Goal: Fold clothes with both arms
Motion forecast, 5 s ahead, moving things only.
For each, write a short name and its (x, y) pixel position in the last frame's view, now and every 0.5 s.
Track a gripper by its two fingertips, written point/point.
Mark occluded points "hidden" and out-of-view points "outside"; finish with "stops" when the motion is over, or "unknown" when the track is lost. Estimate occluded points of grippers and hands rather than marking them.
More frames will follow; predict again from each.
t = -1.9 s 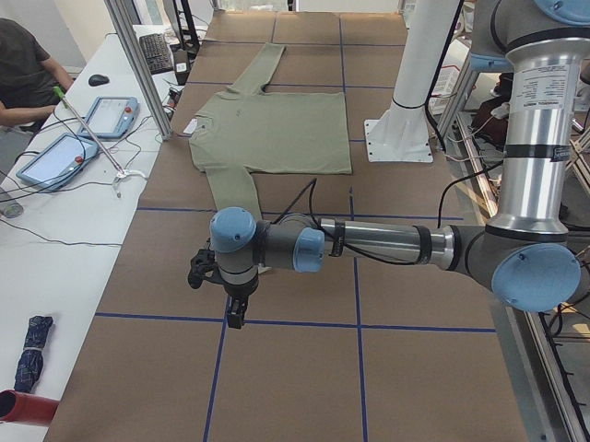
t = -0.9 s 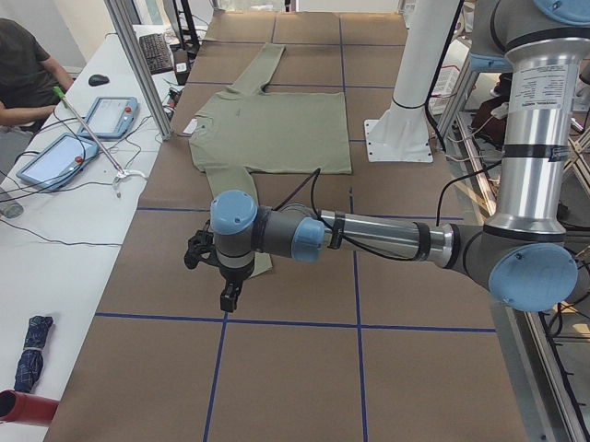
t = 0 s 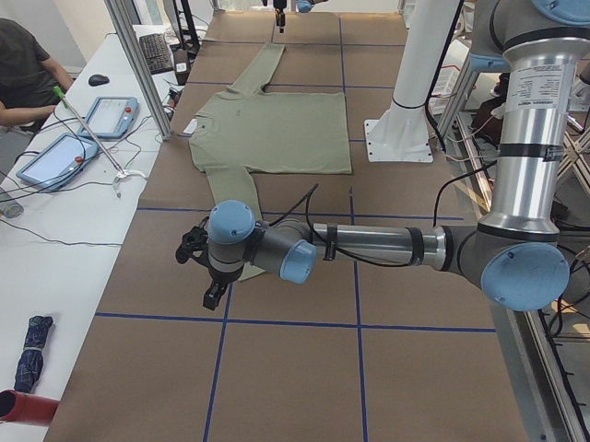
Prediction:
robot's right gripper: (281, 37)/(277, 31) (280, 44)/(276, 38) (276, 45)/(272, 38) (277, 46)/(274, 39) (278, 47)/(274, 40) (279, 49)/(275, 41) (278, 49)/(276, 45) (276, 48)/(275, 48) (268, 49)/(268, 49) (247, 52)/(247, 52) (231, 75)/(231, 75)

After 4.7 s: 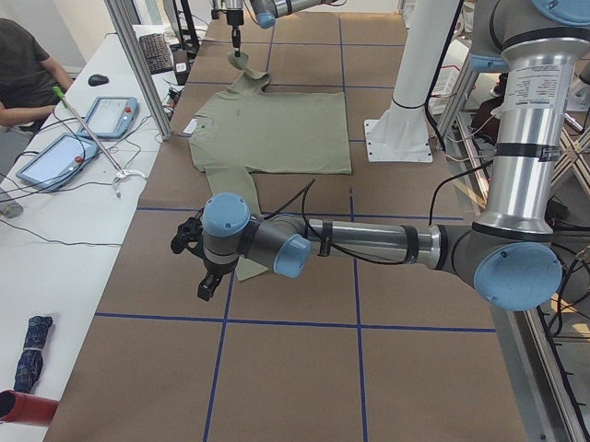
robot's left gripper: (210, 294)/(228, 265) (210, 295)/(228, 266) (209, 295)/(226, 266) (208, 294)/(226, 266) (209, 296)/(226, 267) (225, 289)/(234, 260) (251, 282)/(252, 256) (261, 278)/(259, 254) (261, 282)/(259, 258) (260, 282)/(259, 263) (259, 275)/(258, 264)
robot's right gripper: (238, 60)/(238, 60) (232, 93)/(232, 92) (250, 129)/(250, 128) (257, 142)/(256, 140) (261, 146)/(257, 137) (259, 123)/(258, 113) (264, 91)/(264, 80) (269, 68)/(267, 58) stops

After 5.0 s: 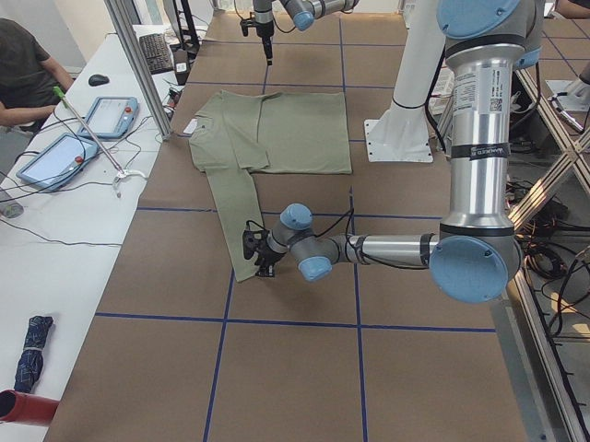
olive green long-sleeve shirt: (264, 148) (264, 146) (265, 144) (266, 140) (268, 136) (270, 134) stops
robot's left gripper: (258, 275)/(258, 264) (258, 264)/(258, 264) (251, 224)/(251, 223) (234, 160)/(233, 160) (246, 100)/(246, 100) (259, 80)/(259, 79) (264, 80)/(264, 80) (276, 78)/(274, 74) (278, 85)/(274, 69) (275, 100)/(273, 82) (286, 122)/(287, 104)
robot's right gripper: (271, 66)/(268, 56) (271, 66)/(269, 56) (278, 60)/(275, 50) (287, 45)/(284, 35) (292, 38)/(289, 29) (292, 38)/(290, 29) (292, 38)/(290, 29) (292, 38)/(290, 30) (292, 38)/(289, 30) (292, 45)/(290, 38) (307, 74)/(307, 66)

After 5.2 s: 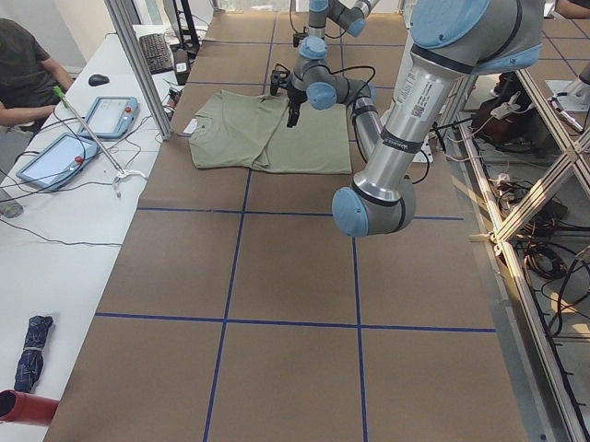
robot's left gripper: (290, 128)/(291, 109) (292, 133)/(294, 114) (293, 133)/(294, 114) (292, 133)/(294, 114) (294, 143)/(295, 125) (321, 169)/(319, 150) (347, 176)/(344, 159) (349, 179)/(346, 164) (347, 174)/(346, 169) (348, 165)/(348, 164) (358, 149)/(357, 148)
robot's right gripper: (316, 82)/(317, 74) (335, 95)/(335, 86) (339, 99)/(338, 90) (339, 99)/(339, 95) (341, 96)/(341, 96) (342, 94)/(342, 94) (341, 93)/(341, 93) (341, 92)/(341, 92) (340, 91)/(340, 91) (340, 89)/(340, 88) (351, 80)/(351, 80)

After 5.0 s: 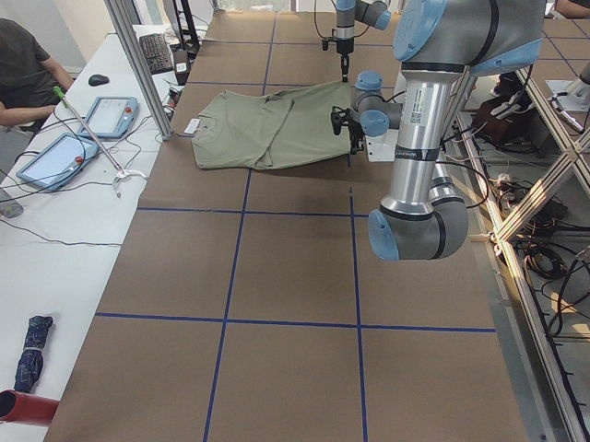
olive green long-sleeve shirt: (274, 127) (303, 126) (308, 129) (294, 135) (289, 136) (286, 137) (282, 138) stops
robot's left gripper: (358, 149)/(358, 148) (392, 136)/(392, 135) (383, 125)/(383, 124) (338, 126)/(338, 126) (303, 140)/(303, 140) (266, 157)/(266, 157) (256, 171)/(256, 170) (255, 174)/(255, 173) (253, 170)/(253, 169) (249, 170)/(249, 169) (248, 170)/(247, 170)
robot's right gripper: (351, 80)/(351, 79) (370, 64)/(370, 64) (358, 62)/(358, 62) (323, 65)/(323, 65) (292, 72)/(292, 71) (280, 81)/(281, 81) (269, 85)/(270, 85) (261, 84)/(262, 84) stops

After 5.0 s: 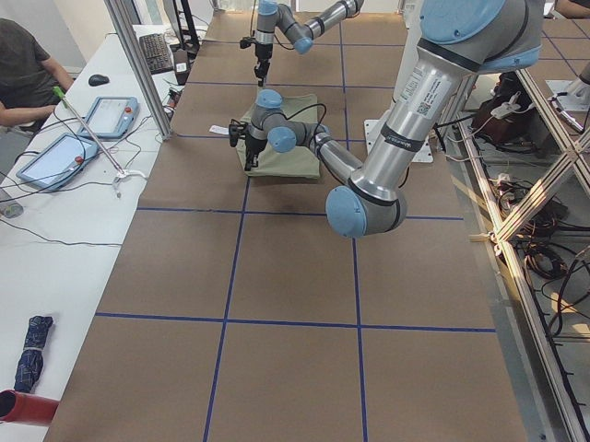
olive green long-sleeve shirt: (280, 136) (280, 137) (280, 139) (280, 139) (280, 140) (280, 140) (280, 140) (290, 133) (312, 117) (326, 108) (327, 109)
robot's left gripper: (248, 170)/(247, 170) (248, 169)/(248, 169) (249, 171)/(248, 165) (250, 171)/(248, 154) (251, 166)/(249, 148) (252, 164)/(250, 147) (253, 165)/(251, 147) (253, 164)/(251, 147) (253, 163)/(251, 146) (252, 164)/(250, 147) (273, 159)/(271, 141)
robot's right gripper: (261, 87)/(261, 87) (261, 86)/(261, 86) (260, 87)/(262, 86) (271, 89)/(276, 85) (306, 98)/(309, 91) (312, 99)/(314, 93) (315, 100)/(315, 99) (321, 96)/(321, 96) (352, 83)/(352, 83) (385, 80)/(384, 78) (358, 77)/(361, 71)

